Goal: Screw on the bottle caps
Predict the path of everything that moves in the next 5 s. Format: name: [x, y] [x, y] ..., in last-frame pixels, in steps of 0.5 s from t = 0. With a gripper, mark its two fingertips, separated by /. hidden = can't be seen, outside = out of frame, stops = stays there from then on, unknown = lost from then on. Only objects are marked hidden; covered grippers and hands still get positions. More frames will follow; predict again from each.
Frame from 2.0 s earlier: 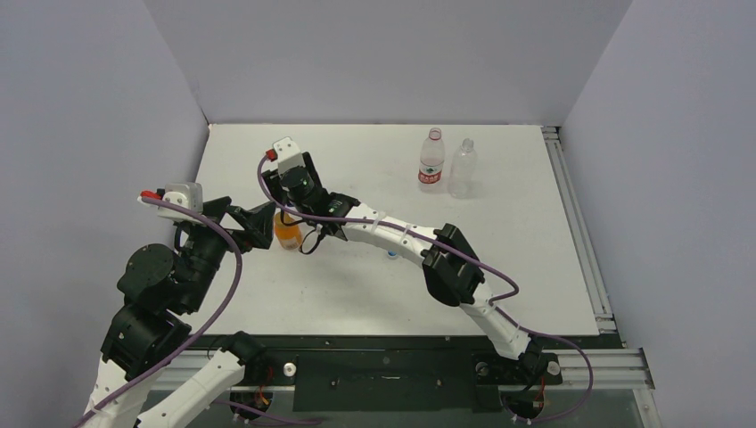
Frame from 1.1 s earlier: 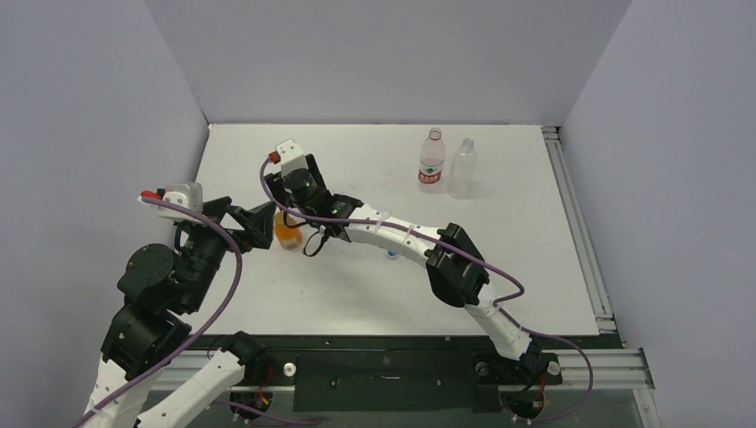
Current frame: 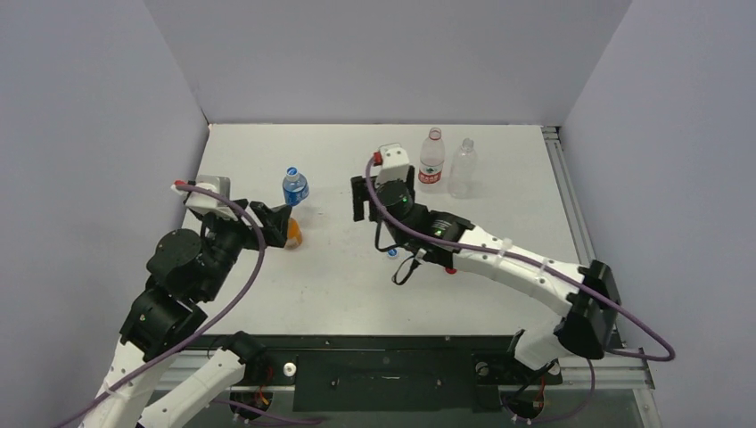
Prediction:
clear unlabeled plastic bottle: [463, 169] [463, 169] [463, 169] [463, 169] [463, 169] [467, 175] [464, 202] [404, 236] [380, 248] [378, 245] [375, 223]
robot's left gripper: [251, 200]/[291, 204] [293, 201]/[328, 208] [296, 201]/[331, 209] [296, 201]/[331, 209] [296, 202]/[331, 210] [296, 202]/[331, 210] [328, 201]/[357, 219] [370, 213]/[380, 250] [384, 229]/[389, 269] [391, 241]/[393, 260] [382, 229]/[387, 241]
robot's right gripper: [356, 193]/[384, 188] [462, 142]/[486, 151] [459, 143]/[477, 148] [461, 140]/[476, 145] [459, 143]/[472, 146] [465, 145]/[473, 147] [476, 171]/[486, 173] [410, 216]/[419, 213] [390, 222]/[397, 217] [389, 221]/[397, 216] [407, 203]/[431, 197]

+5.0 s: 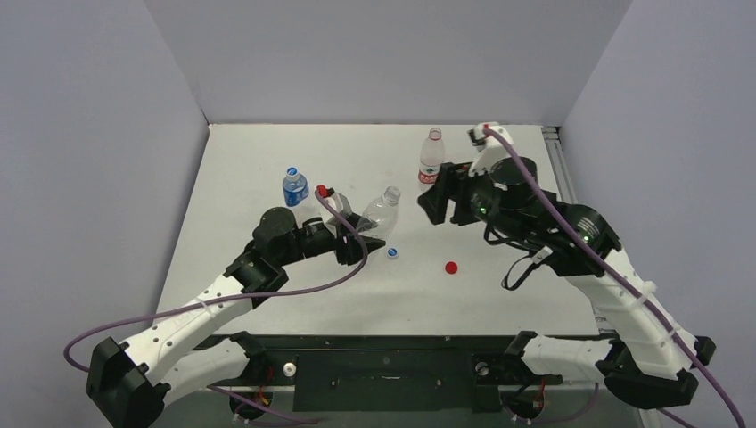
clear unlabeled plastic bottle: [374, 221] [361, 221] [348, 220] [335, 220] [330, 221] [326, 223] [327, 226] [342, 235] [360, 248] [367, 255] [367, 259]
blue and white bottle cap: [392, 253] hidden hidden hidden hidden hidden hidden hidden [409, 222] [395, 233] [394, 240]
robot's left gripper: [380, 227]/[385, 239] [354, 223]/[362, 233] [349, 230]/[357, 241] [336, 227]/[345, 238] [323, 226]/[333, 236] [323, 229]/[333, 239] [324, 231]/[334, 240] [341, 241]/[348, 253] [359, 255]/[363, 269] [365, 263]/[368, 277] [367, 264]/[370, 278]
robot's right gripper: [418, 198]/[443, 195] [460, 251]/[479, 255] [447, 262]/[463, 265] [398, 253]/[412, 253] [383, 255]/[394, 254] [383, 256]/[393, 255] [386, 253]/[393, 252] [410, 218]/[416, 219] [408, 225]/[411, 224] [392, 238]/[395, 237] [392, 242]/[396, 240]

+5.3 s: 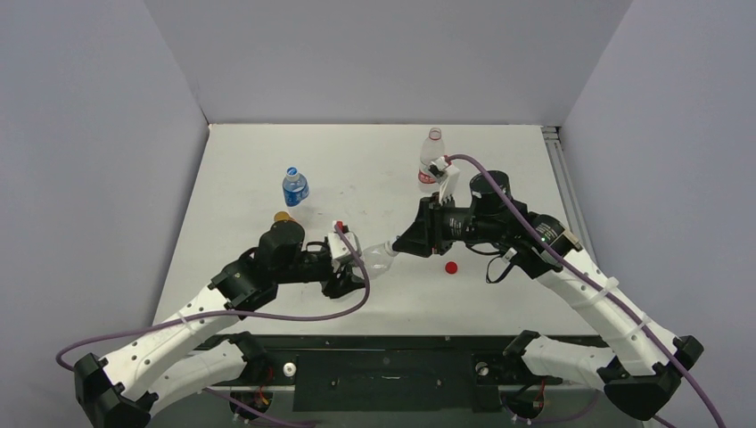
clear unlabeled plastic bottle: [367, 262] [365, 252] [363, 241] [362, 230] [368, 221] [375, 223] [382, 229] [384, 230] [390, 234] [391, 235] [389, 228]
blue and white bottle cap: [393, 245] [390, 236] [388, 226] [386, 216] [389, 206] [396, 208] [403, 215] [404, 216] [408, 216] hidden hidden
robot's left gripper: [366, 268]/[370, 282] [359, 258]/[365, 271] [352, 239]/[361, 251] [354, 225]/[364, 235] [358, 217]/[369, 226] [368, 220]/[379, 229] [375, 224]/[385, 234] [378, 227]/[388, 237] [383, 230]/[393, 240] [387, 229]/[398, 238] [388, 227]/[399, 236]
robot's right gripper: [393, 247]/[397, 244] [388, 239]/[393, 238] [381, 225]/[387, 226] [384, 214]/[391, 217] [386, 202]/[392, 206] [393, 204]/[400, 208] [400, 212]/[408, 215] [401, 213]/[408, 216] [402, 213]/[411, 216] [401, 220]/[416, 224] [397, 218]/[420, 223]

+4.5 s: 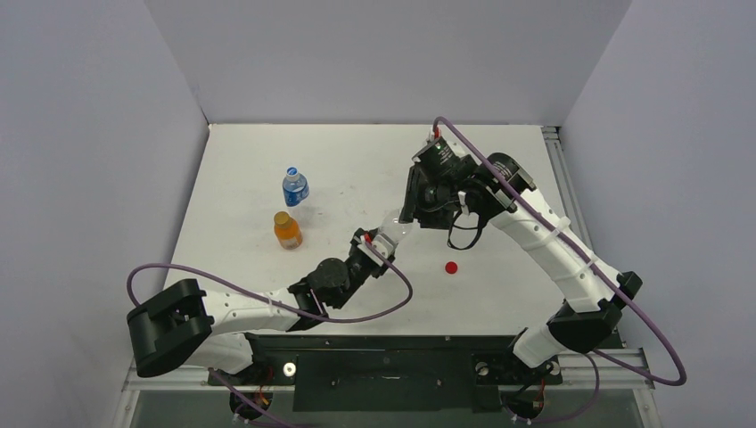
clear unlabeled plastic bottle: [391, 235] [389, 228] [387, 227] [388, 233] [389, 237] [390, 240] [391, 243] [390, 242] [389, 240] [387, 230] [387, 212]
robot's left gripper: [387, 229]/[398, 238] [388, 227]/[399, 236] [389, 232]/[399, 241] [390, 242]/[398, 252] [393, 248]/[400, 259] [394, 249]/[402, 260] [395, 250]/[402, 260] [395, 249]/[402, 260] [393, 247]/[400, 258] [382, 235]/[392, 244] [378, 215]/[389, 223]
robot's right gripper: [401, 220]/[416, 224] [397, 218]/[420, 223] [401, 204]/[426, 200] [408, 198]/[429, 189] [402, 215]/[420, 204] [398, 215]/[411, 207] [399, 215]/[408, 209] [402, 212]/[408, 208] [401, 210]/[406, 208] [399, 204]/[405, 204] [400, 187]/[407, 189]

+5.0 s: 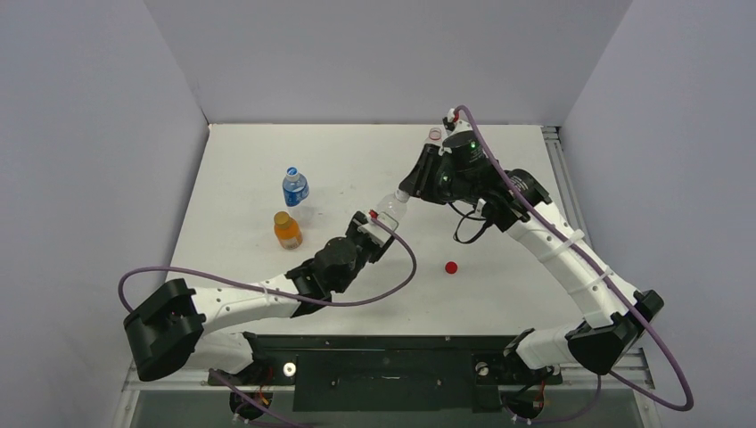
clear unlabeled plastic bottle: [387, 213] [386, 205] [386, 202] [386, 206] [390, 213] [386, 233] [386, 243] [386, 244] [385, 245] [384, 241] [381, 230]
blue and white bottle cap: [403, 194] [400, 185] [404, 176] hidden [404, 184] [403, 195] [402, 199] hidden [399, 208] [396, 207] [391, 199]
robot's left gripper: [378, 216]/[389, 224] [377, 207]/[389, 214] [380, 206]/[392, 214] [385, 208]/[397, 215] [392, 222]/[400, 232] [394, 239]/[399, 251] [396, 245]/[399, 256] [396, 245]/[399, 257] [395, 247]/[398, 257] [391, 245]/[395, 256] [384, 234]/[391, 245]
robot's right gripper: [400, 188]/[407, 190] [399, 178]/[406, 181] [399, 191]/[414, 196] [395, 195]/[417, 198] [409, 193]/[431, 184] [396, 203]/[412, 190] [392, 204]/[404, 194] [395, 203]/[403, 196] [396, 200]/[401, 195] [390, 199]/[395, 195] [386, 194]/[392, 192]

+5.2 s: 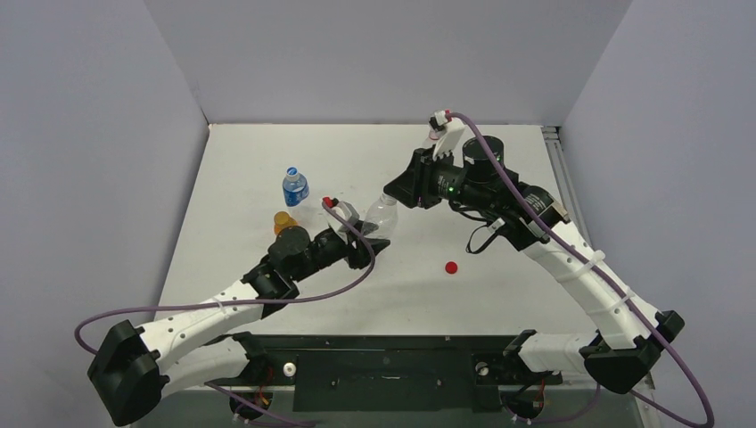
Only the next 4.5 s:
clear unlabeled plastic bottle: [379, 225] [379, 207] [377, 197] [378, 193] [385, 195] [386, 209] [384, 224] stops
blue and white bottle cap: [389, 195] [392, 184] [391, 172] [394, 164] [400, 167] [399, 175] [395, 180] hidden hidden [390, 190]
robot's left gripper: [382, 227]/[390, 237] [372, 209]/[384, 217] [368, 201]/[380, 207] [374, 199]/[387, 205] [382, 204]/[394, 211] [391, 214]/[401, 224] [392, 232]/[397, 244] [393, 236]/[397, 247] [392, 234]/[396, 246] [391, 231]/[396, 241]
robot's right gripper: [384, 190]/[390, 188] [388, 177]/[395, 178] [388, 168]/[395, 170] [382, 184]/[400, 190] [395, 183]/[420, 188] [408, 170]/[429, 164] [387, 182]/[399, 171] [379, 183]/[391, 173] [379, 188]/[389, 180] [381, 184]/[386, 181]

